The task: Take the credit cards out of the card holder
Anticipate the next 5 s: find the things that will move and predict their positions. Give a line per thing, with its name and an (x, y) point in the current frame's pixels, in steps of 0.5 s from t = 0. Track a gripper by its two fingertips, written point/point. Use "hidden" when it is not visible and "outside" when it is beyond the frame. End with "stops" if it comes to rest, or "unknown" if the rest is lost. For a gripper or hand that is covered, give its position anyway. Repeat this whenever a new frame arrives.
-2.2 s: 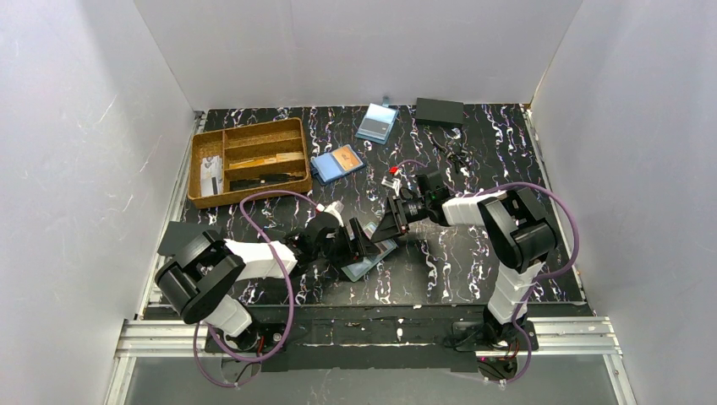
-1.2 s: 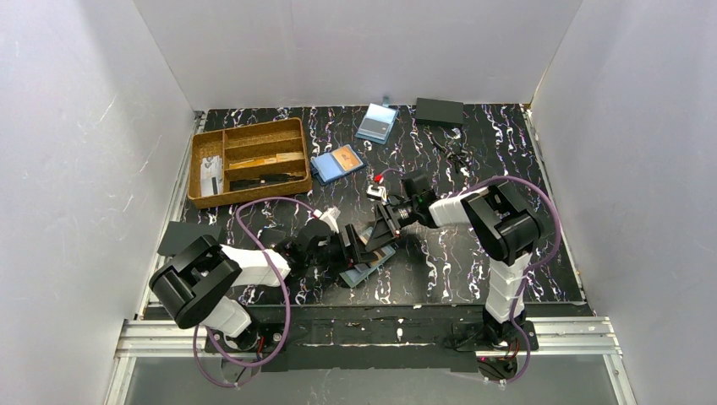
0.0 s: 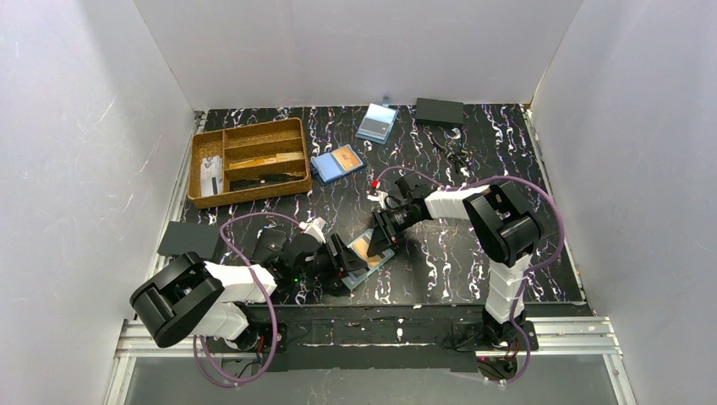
light green card holder: (365, 258) (364, 258) (361, 255) (363, 247) (365, 246) (367, 247) (367, 252) (366, 256) (366, 256) (375, 251) (382, 249)
black credit card: (355, 262) (354, 261) (352, 258) (357, 247) (359, 246) (360, 247) (360, 252) (358, 256) (358, 256) (366, 252) (372, 249)
left gripper: (367, 265)/(351, 275) (357, 266)/(345, 276) (351, 264)/(345, 269) (357, 255)/(352, 261) (364, 252)/(359, 257) (369, 250)/(365, 255) (361, 255)/(356, 260) (352, 260)/(347, 267) (353, 260)/(346, 267) (361, 255)/(353, 263) (369, 250)/(359, 259)
right gripper: (369, 252)/(374, 255) (370, 251)/(375, 254) (374, 248)/(378, 252) (381, 240)/(385, 244) (380, 238)/(385, 242) (377, 238)/(383, 242) (376, 239)/(381, 243) (375, 242)/(380, 246) stops

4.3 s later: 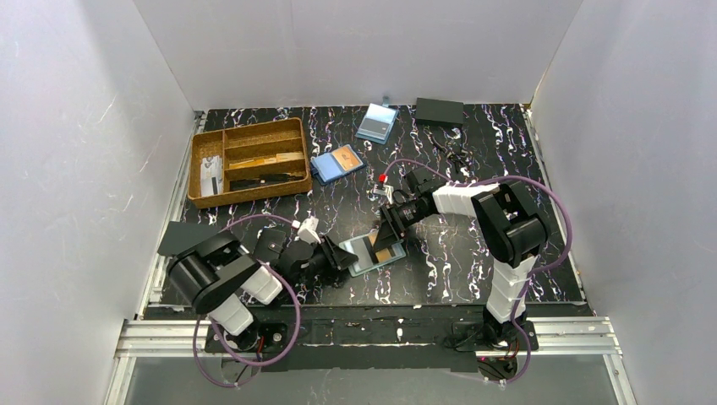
light green card holder: (372, 252) (380, 249) (382, 249) (378, 247) (369, 237) (371, 237) (369, 240) (366, 246) stops
black credit card: (364, 253) (370, 250) (373, 249) (371, 247) (367, 236) (371, 236) (375, 237) (381, 237) (387, 234) (396, 222) (405, 213)
left gripper: (358, 257)/(351, 265) (366, 252)/(357, 261) (369, 251)/(361, 258) (369, 250)/(364, 255) (371, 239)/(366, 244) (368, 242)/(363, 245) (361, 244)/(356, 248) (355, 247)/(350, 252) (346, 240)/(334, 255) (345, 234)/(331, 255) (355, 230)/(347, 252)
right gripper: (373, 247)/(379, 251) (375, 247)/(381, 251) (377, 245)/(382, 249) (379, 241)/(383, 244) (379, 235)/(383, 238) (379, 234)/(383, 237) (381, 235)/(386, 237) (386, 235)/(390, 237) (393, 232)/(396, 234) (402, 220)/(405, 223) (413, 211)/(414, 215)

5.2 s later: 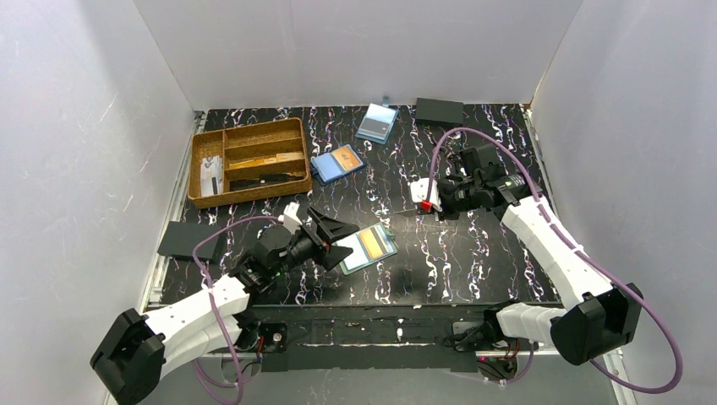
black credit card: (408, 213) (413, 220) (416, 221) (417, 223) (417, 222) (417, 222) (406, 229) (371, 233) (334, 219) (306, 209) (290, 197)
left gripper: (358, 228)/(353, 251) (374, 223)/(368, 248) (384, 220)/(380, 249) (394, 214)/(391, 246) (405, 212)/(402, 240) (414, 219)/(412, 224) (401, 230)/(399, 234) (364, 243)/(360, 247) (328, 230)/(323, 235) (303, 219)/(298, 224) (289, 204)/(284, 210)
right gripper: (417, 210)/(417, 214) (420, 218)/(420, 221) (422, 219)/(422, 223) (423, 220)/(423, 224) (423, 220)/(423, 224) (423, 220)/(423, 224) (413, 214)/(426, 246) (423, 215)/(423, 252) (426, 216)/(423, 248) stops

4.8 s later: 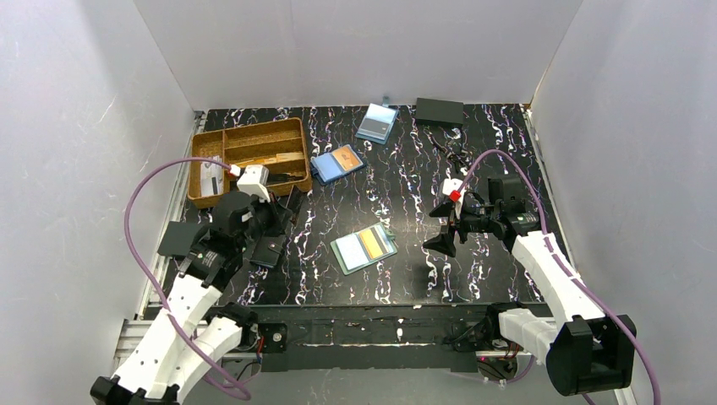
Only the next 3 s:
black credit card: (292, 205) (285, 179) (281, 169) (281, 171) (282, 173) stops
left gripper: (291, 213)/(287, 218) (283, 186)/(279, 191) (279, 172)/(275, 176) (281, 169)/(276, 174) (279, 171)/(274, 176) (273, 169)/(264, 170) (273, 152)/(261, 160)

